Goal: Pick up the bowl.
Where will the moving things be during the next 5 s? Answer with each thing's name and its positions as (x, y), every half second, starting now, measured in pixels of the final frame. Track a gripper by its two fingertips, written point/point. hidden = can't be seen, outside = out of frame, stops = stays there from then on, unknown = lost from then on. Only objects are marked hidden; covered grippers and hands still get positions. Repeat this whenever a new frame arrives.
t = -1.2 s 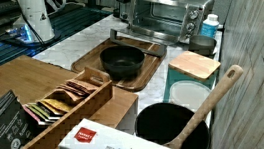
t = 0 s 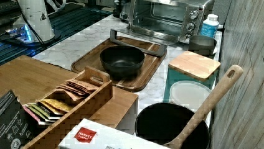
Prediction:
black bowl: (122, 62) (122, 62) (122, 62) (122, 62) (122, 62) (122, 62) (121, 62) (122, 60) (123, 46) (134, 28) (150, 8)
robot gripper: (92, 11)/(117, 10) (89, 18)/(115, 18) (88, 29)/(113, 29) (87, 45)/(112, 44) (88, 55)/(111, 54) (88, 63)/(110, 62) (91, 66)/(105, 64) (100, 63)/(103, 62) (102, 49)/(105, 48) (113, 32)/(115, 31) (130, 12)/(132, 11)

